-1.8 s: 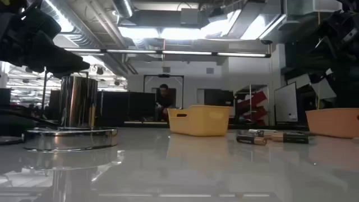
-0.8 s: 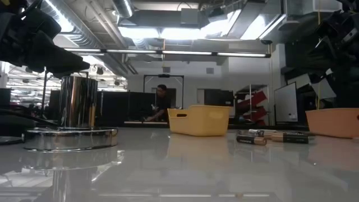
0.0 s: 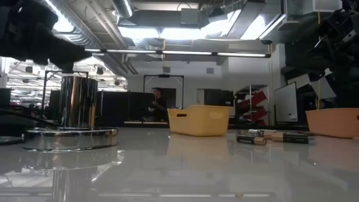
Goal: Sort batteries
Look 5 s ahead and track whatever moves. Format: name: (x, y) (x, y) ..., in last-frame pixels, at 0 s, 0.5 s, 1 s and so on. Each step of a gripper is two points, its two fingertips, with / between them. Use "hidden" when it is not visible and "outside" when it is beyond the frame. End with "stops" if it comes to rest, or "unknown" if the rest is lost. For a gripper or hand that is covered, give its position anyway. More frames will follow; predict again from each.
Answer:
robot's left gripper: (92, 52)/(86, 48) (91, 8)/(86, 0) (117, 18)/(115, 11) (164, 12)/(164, 5) (217, 12)/(218, 6) (245, 59)/(246, 55) (258, 98)/(257, 98) (258, 130)/(257, 133) (251, 136)/(251, 137) (242, 143)/(242, 144) (242, 143)/(241, 143)
robot's right gripper: (289, 62)/(289, 62) (291, 54)/(291, 54) (289, 31)/(289, 31) (287, 16)/(287, 16) (276, 31)/(276, 31) (275, 45)/(272, 45) (281, 57)/(275, 54) (279, 64)/(273, 60) stops

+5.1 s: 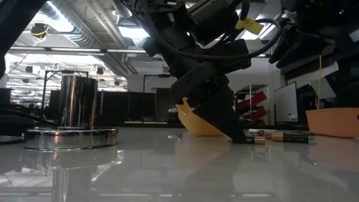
black and copper battery: (248, 140) (256, 126) (255, 112) (218, 105) (196, 101) hidden hidden hidden hidden hidden hidden
robot's left gripper: (242, 142)/(242, 142) (252, 130)/(253, 131) (249, 107)/(249, 107) (209, 87)/(209, 87) (188, 105)/(189, 106) (189, 103)/(190, 103) (189, 64)/(190, 63) (187, 44)/(187, 41) (159, 36)/(157, 32) (151, 62)/(150, 59) (154, 60)/(153, 56)
robot's right gripper: (280, 64)/(273, 60) (280, 64)/(273, 60) (280, 64)/(274, 60) (282, 66)/(275, 62) (282, 66)/(275, 62) (281, 65)/(274, 61) (270, 74)/(263, 71) (271, 111)/(264, 108) (276, 124)/(267, 121) (274, 124)/(266, 121) (274, 127)/(266, 124)

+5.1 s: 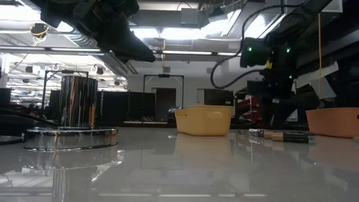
thin silver battery: (270, 131) (270, 131) (269, 130) (263, 123) (276, 124) (288, 117) (305, 95) (345, 103) hidden hidden hidden
robot's left gripper: (155, 59)/(153, 56) (155, 58)/(153, 55) (155, 58)/(153, 55) (155, 58)/(154, 55) (155, 58)/(154, 55) (155, 58)/(154, 55) (156, 57)/(155, 54) (169, 41)/(168, 38) (170, 39)/(169, 35) (200, 13)/(200, 8) (262, 48)/(264, 44)
robot's right gripper: (276, 131)/(268, 128) (277, 134)/(273, 133) (275, 132)/(275, 132) (268, 119)/(268, 119) (283, 120)/(283, 120) (293, 113)/(293, 113) (318, 84)/(318, 84) outside outside (357, 92)/(353, 92) (335, 70)/(333, 71)

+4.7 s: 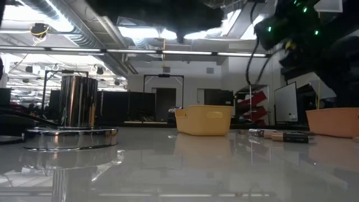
yellow plastic basket: (204, 120) (204, 120) (204, 120) (204, 120) (201, 120) (197, 120) stops
black and copper battery: (290, 138) (290, 138) (290, 138) (290, 138) (290, 138) (290, 138) (290, 138) (292, 138) (293, 128) (293, 113) hidden
robot's left gripper: (227, 25)/(227, 21) (277, 60)/(279, 57) (291, 86)/(298, 82) (289, 113)/(297, 113) (280, 123)/(287, 125) (285, 122)/(292, 124) (282, 133)/(289, 136) (282, 142)/(287, 143) (287, 134)/(289, 134) (265, 96)/(267, 95) (194, 81)/(195, 80)
robot's right gripper: (343, 83)/(339, 83) (322, 55)/(321, 58) (340, 47)/(334, 57) outside/(352, 65) outside outside outside outside/(358, 104) outside/(358, 104) outside outside

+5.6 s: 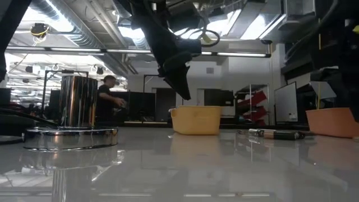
black and copper battery: (357, 140) (357, 140) (357, 140) (353, 138) (341, 133) (322, 131) (326, 136) hidden hidden hidden hidden
robot's left gripper: (188, 99)/(189, 100) (190, 97)/(192, 97) (194, 94)/(195, 95) (196, 89)/(197, 88) (197, 79)/(198, 78) (196, 73)/(198, 71) (195, 46)/(196, 41) (209, 62)/(211, 57) stops
robot's right gripper: outside outside outside outside outside (322, 111)/(321, 111) (256, 91)/(256, 91) (338, 98)/(338, 98) outside outside outside

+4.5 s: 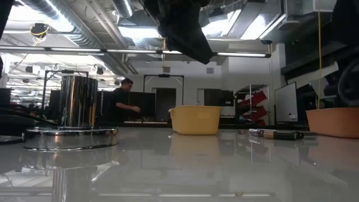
black and copper battery: hidden hidden hidden (351, 140) (329, 140) (308, 140) (341, 146) hidden hidden hidden hidden
robot's left gripper: (208, 62)/(211, 58) (208, 62)/(211, 58) (208, 62)/(211, 58) (208, 51)/(210, 45) (204, 43)/(207, 35) (216, 47)/(219, 37) (242, 41)/(249, 29) (348, 54)/outside outside outside outside
robot's right gripper: outside outside outside outside (321, 135)/(321, 135) (305, 135)/(305, 135) (320, 131)/(310, 131) (355, 89)/(354, 89) outside outside outside

